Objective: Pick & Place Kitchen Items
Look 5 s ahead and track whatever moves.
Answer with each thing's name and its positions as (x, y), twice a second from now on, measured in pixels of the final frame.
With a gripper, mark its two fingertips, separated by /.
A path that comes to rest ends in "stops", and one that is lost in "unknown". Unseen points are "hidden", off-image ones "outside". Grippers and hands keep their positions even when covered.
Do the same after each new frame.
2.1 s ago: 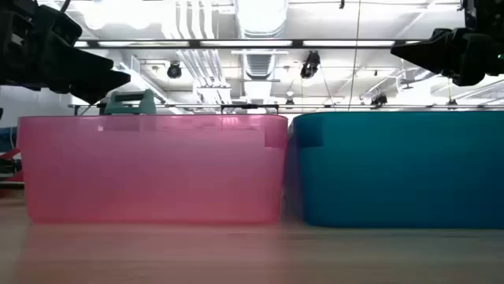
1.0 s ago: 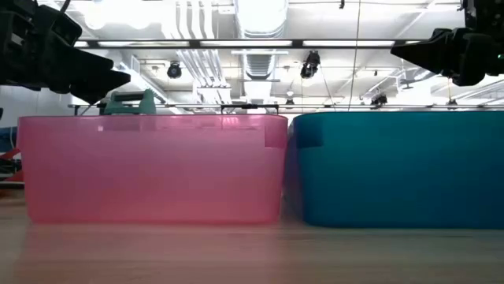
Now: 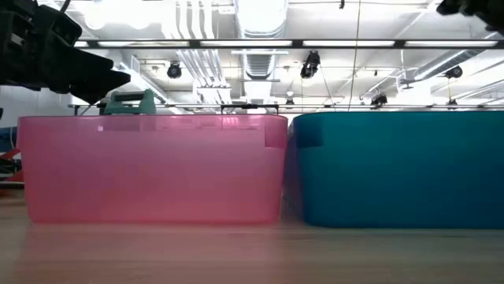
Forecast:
robot's right gripper: outside outside (392, 62)/(392, 62) (460, 78)/(460, 78) outside outside outside outside outside (465, 99)/(464, 98) (354, 80)/(354, 79)

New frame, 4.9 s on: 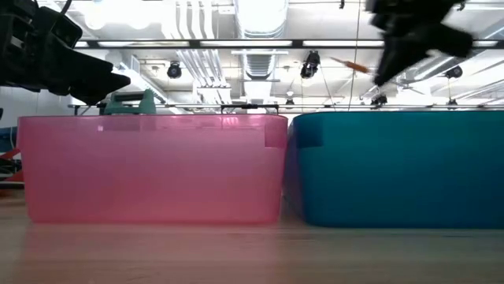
orange utensil: (359, 69) (306, 84) (264, 95) hidden hidden hidden hidden hidden hidden hidden hidden
robot's right gripper: (374, 83)/(374, 83) (290, 69)/(290, 69) (271, 117)/(271, 116) (271, 157)/(271, 157) (271, 166)/(271, 166) (269, 157)/(269, 157) (275, 177)/(275, 177) (276, 182)/(275, 180) (278, 162)/(277, 160) (277, 118)/(278, 118) (295, 75)/(295, 75)

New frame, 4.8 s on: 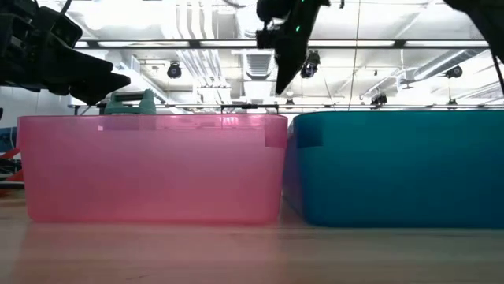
robot's left gripper: (128, 84)/(111, 73) (128, 84)/(111, 74) (128, 84)/(111, 73) (128, 84)/(111, 73) (128, 84)/(111, 73) (128, 84)/(111, 74) (128, 84)/(111, 74) (128, 84)/(111, 74) (128, 84)/(111, 74) (130, 75)/(113, 61) (131, 50)/(112, 32)
robot's right gripper: (280, 91)/(280, 92) (317, 63)/(317, 63) (382, 64)/(382, 64) (397, 69)/(397, 69) (382, 68)/(382, 68) (381, 52)/(381, 52) (414, 43)/(413, 43) (416, 29)/(416, 29) stops

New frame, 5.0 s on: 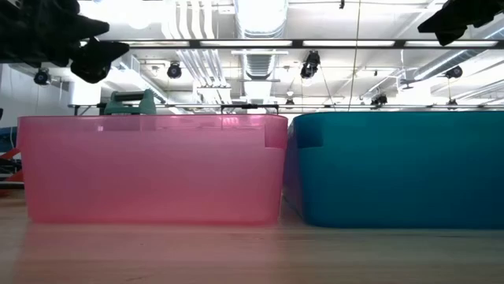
robot's left gripper: (131, 50)/(112, 32) (146, 49)/(130, 38) (160, 71)/(152, 73) (174, 96)/(169, 103) (180, 129)/(172, 137) (186, 146)/(175, 154) (193, 155)/(179, 162) (197, 160)/(185, 166) (195, 170)/(182, 175) (198, 173)/(186, 178) (195, 176)/(188, 178)

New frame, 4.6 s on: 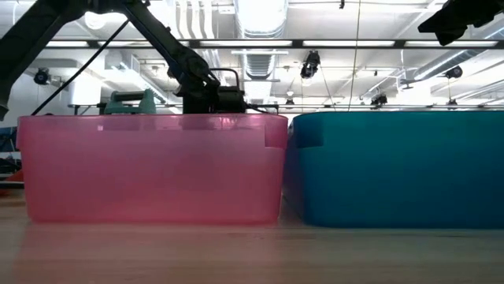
long reddish-brown utensil: hidden hidden hidden hidden hidden (233, 66) (226, 85) (219, 104) (207, 146) (197, 185) (201, 192)
pink plastic bin: (153, 169) (153, 169) (153, 169) (153, 169) (153, 169) (152, 169) (146, 168) (141, 168) (139, 167) (139, 167) (145, 167)
teal plastic bin: (409, 169) (409, 169) (409, 169) (409, 169) (409, 169) (408, 169) (402, 169) (397, 169) (395, 169) (396, 169) (401, 169)
robot's left gripper: (197, 173)/(186, 178) (194, 176)/(189, 178) (193, 173)/(189, 175) (189, 148)/(185, 150) (200, 104)/(196, 106) (199, 72)/(199, 72) (185, 107)/(185, 107) (181, 111)/(181, 111) (176, 122)/(176, 122) (170, 173)/(170, 173) (183, 169)/(175, 170)

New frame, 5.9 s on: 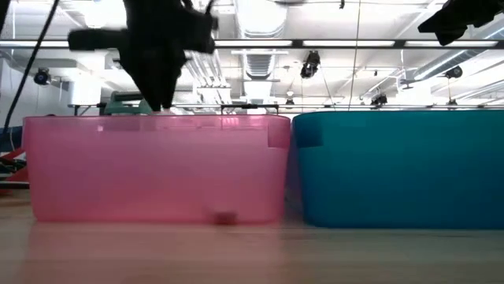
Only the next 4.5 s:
robot's left gripper: (166, 95)/(157, 96) (167, 73)/(164, 74) (159, 100)/(160, 103) (151, 148)/(152, 152) (146, 174)/(146, 179) (159, 152)/(161, 155) (151, 152)/(154, 152) (143, 164)/(145, 165) (143, 172)/(145, 172) (147, 170)/(146, 169)

